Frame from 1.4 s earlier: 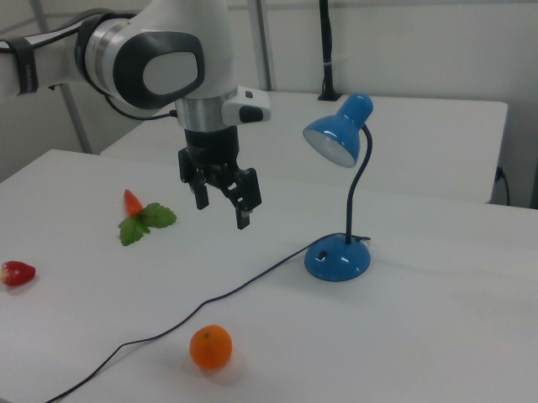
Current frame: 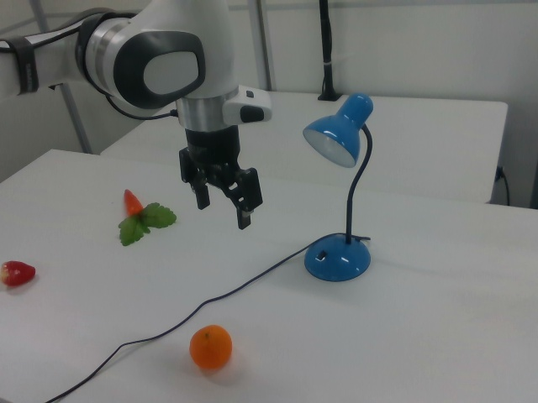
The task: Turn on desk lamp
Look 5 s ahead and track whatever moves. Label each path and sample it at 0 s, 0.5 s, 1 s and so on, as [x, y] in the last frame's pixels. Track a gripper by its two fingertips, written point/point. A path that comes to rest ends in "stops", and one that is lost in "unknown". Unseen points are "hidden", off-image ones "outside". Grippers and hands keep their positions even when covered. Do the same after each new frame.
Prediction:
black two-finger gripper: [203, 207]/[244, 228] [212, 206]/[249, 225] [224, 205]/[257, 223] [256, 209]/[274, 221] [283, 214]/[290, 220] [292, 221]/[297, 225] [297, 227]/[301, 230] [300, 231]/[304, 235] [309, 239]/[313, 242] [318, 246]/[322, 249] [321, 248]/[325, 252]

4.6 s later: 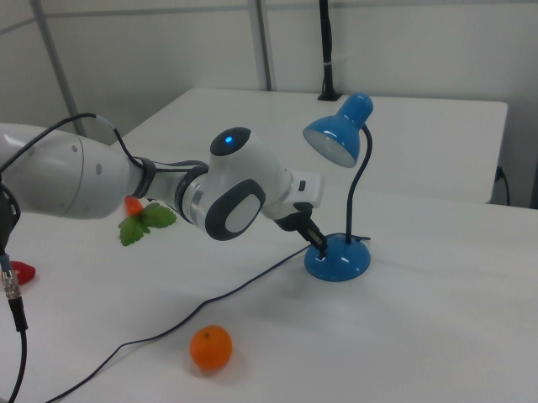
black two-finger gripper: [320, 248]/[324, 251] [321, 249]/[325, 252] [321, 249]/[325, 253] [321, 250]/[325, 253] [321, 251]/[325, 254] [321, 251]/[326, 254] [323, 249]/[327, 253] [322, 242]/[326, 245] [305, 233]/[313, 238] [262, 221]/[279, 231] [218, 210]/[244, 224]

